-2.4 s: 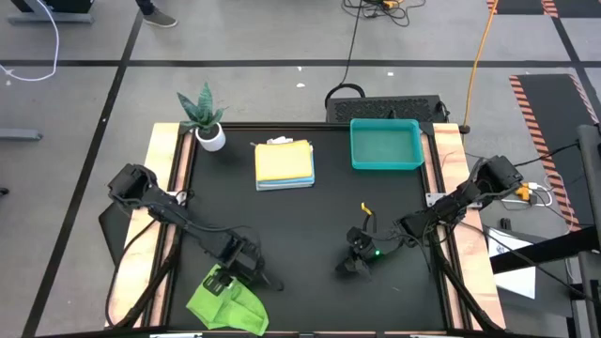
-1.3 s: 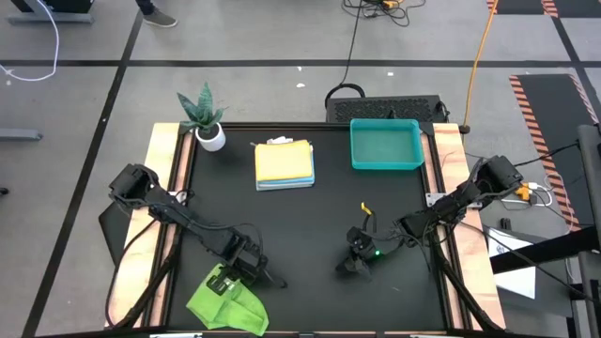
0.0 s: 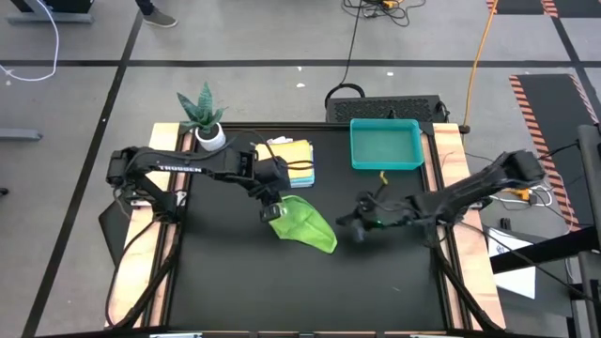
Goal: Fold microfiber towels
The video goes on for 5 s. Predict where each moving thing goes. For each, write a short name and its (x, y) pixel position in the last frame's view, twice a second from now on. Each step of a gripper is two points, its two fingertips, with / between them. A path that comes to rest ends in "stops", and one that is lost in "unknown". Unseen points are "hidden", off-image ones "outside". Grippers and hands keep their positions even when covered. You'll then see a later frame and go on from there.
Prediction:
green microfiber towel: (301, 223) (301, 223) (301, 223) (301, 223) (301, 222) (301, 222) (308, 214) (321, 185) (321, 193) (314, 232) (313, 246)
left gripper: (278, 207)/(281, 206) (278, 207)/(281, 206) (278, 207)/(281, 206) (278, 207)/(281, 206) (278, 207)/(281, 206) (277, 207)/(280, 205) (275, 197)/(277, 195) (277, 169)/(277, 166) (277, 192)/(277, 189) (288, 269)/(290, 266) (290, 287)/(292, 284)
right gripper: (341, 228)/(336, 220) (324, 221)/(320, 213) (310, 216)/(306, 209) (309, 216)/(307, 210) (309, 214)/(307, 209) (306, 211)/(305, 209) (327, 195)/(326, 192) (368, 157)/(368, 155) (368, 189)/(368, 186) (372, 249)/(371, 246) (382, 273)/(378, 263)

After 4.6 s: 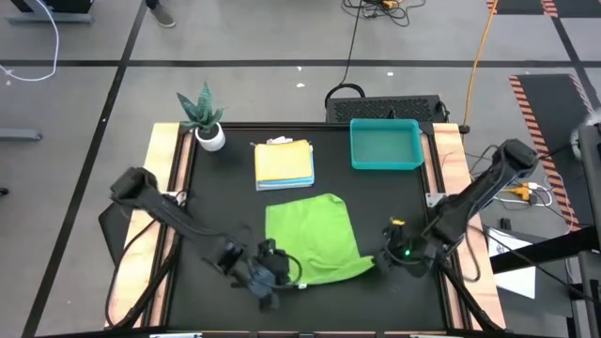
green microfiber towel: (313, 241) (313, 247) (314, 249) (314, 249) (315, 249) (319, 252) (322, 253) (321, 247) stops
left gripper: (291, 286)/(293, 284) (290, 287)/(292, 284) (288, 284)/(291, 281) (286, 278)/(290, 275) (286, 277)/(289, 274) (292, 280)/(295, 277) (286, 277)/(289, 274) (286, 245)/(289, 242) (286, 227)/(288, 224) (285, 223)/(289, 217) (287, 223)/(293, 214)
right gripper: (374, 262)/(373, 258) (384, 276)/(379, 264) (385, 288)/(378, 275) (379, 299)/(372, 288) (375, 300)/(370, 294) (379, 301)/(376, 298) (373, 283)/(370, 280) (360, 240)/(358, 238) (359, 224)/(357, 221) (356, 219)/(355, 215) (361, 224)/(359, 216)

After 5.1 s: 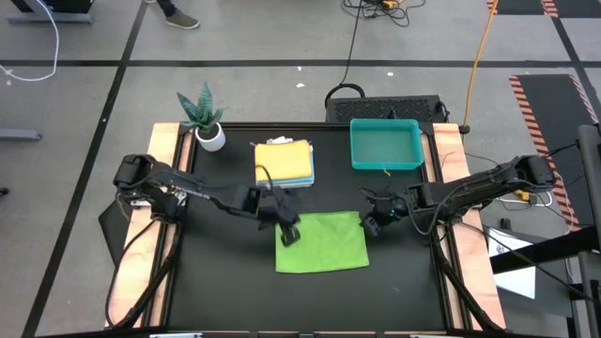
green microfiber towel: (320, 242) (320, 242) (320, 242) (319, 241) (316, 238) (296, 230) stops
left gripper: (287, 223)/(294, 213) (290, 242)/(298, 231) (296, 247)/(305, 237) (300, 246)/(305, 241) (299, 239)/(302, 236) (290, 230)/(296, 223) (303, 245)/(311, 235) stops
right gripper: (362, 225)/(360, 217) (367, 230)/(362, 221) (367, 230)/(362, 220) (360, 220)/(356, 213) (363, 232)/(359, 223) (361, 252)/(354, 244) (348, 249)/(342, 240) (345, 239)/(340, 231) (346, 234)/(341, 227) (347, 231)/(343, 223) (345, 228)/(341, 221)

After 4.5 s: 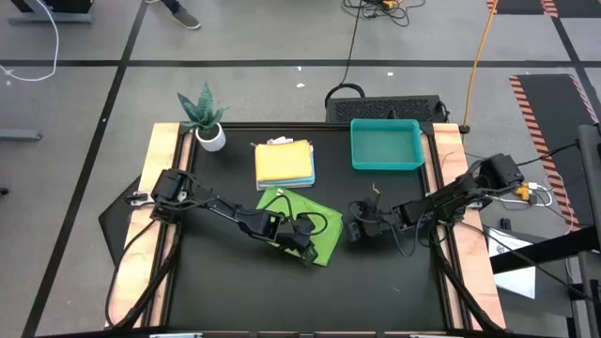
green microfiber towel: (296, 226) (296, 226) (296, 225) (297, 224) (298, 225) (299, 226) (305, 235) (312, 246) stops
left gripper: (304, 247)/(312, 237) (303, 246)/(311, 236) (302, 246)/(310, 236) (301, 245)/(309, 236) (302, 246)/(310, 236) (303, 247)/(311, 237) (304, 247)/(312, 237) (304, 251)/(311, 241) (308, 229)/(315, 217) (312, 220)/(318, 210) (306, 259)/(316, 248)
right gripper: (347, 231)/(343, 223) (345, 228)/(341, 221) (342, 224)/(340, 219) (340, 221)/(338, 217) (340, 219)/(338, 215) (340, 217)/(337, 213) (345, 241)/(343, 237) (350, 264)/(345, 259) (350, 266)/(344, 261) (355, 281)/(348, 275) (347, 261)/(339, 253)

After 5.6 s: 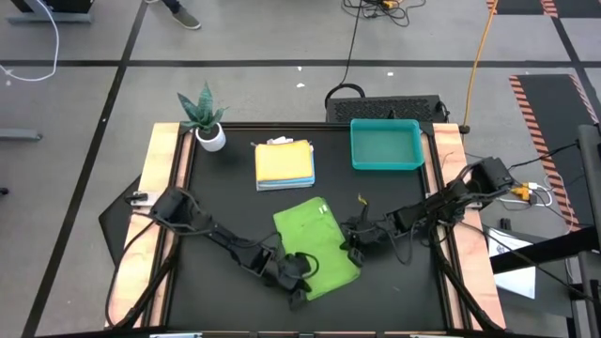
green microfiber towel: (316, 248) (321, 269) stops
left gripper: (301, 288)/(306, 283) (292, 300)/(300, 287) (298, 244)/(306, 233) (297, 233)/(303, 227) (295, 242)/(302, 235) (295, 280)/(303, 272) (295, 309)/(303, 302) (294, 313)/(301, 305) (292, 315)/(300, 305) (289, 316)/(297, 304) (287, 318)/(295, 303)
right gripper: (347, 254)/(340, 247) (352, 280)/(344, 273) (343, 240)/(336, 232) (342, 229)/(339, 224) (345, 237)/(340, 231) (354, 273)/(346, 265) (357, 302)/(349, 294) (356, 307)/(348, 299) (359, 310)/(350, 301) (365, 313)/(355, 301) (358, 312)/(348, 300)

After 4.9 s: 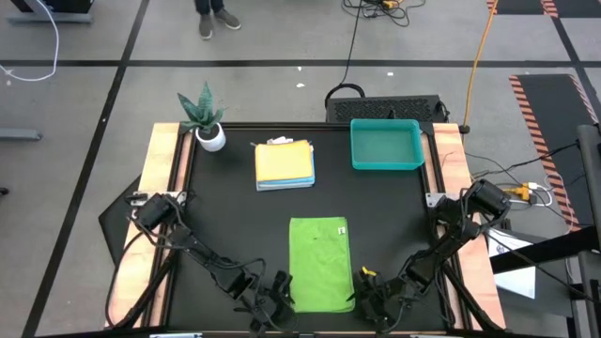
left gripper: (286, 318)/(294, 303) (291, 315)/(297, 304) (294, 313)/(298, 308) stops
right gripper: (358, 313)/(347, 300) (360, 312)/(351, 300) (360, 311)/(354, 301) (360, 310)/(353, 300) (359, 307)/(349, 298) (358, 307)/(350, 298) (356, 307)/(350, 300) (356, 307)/(352, 302) (360, 309)/(357, 305) stops

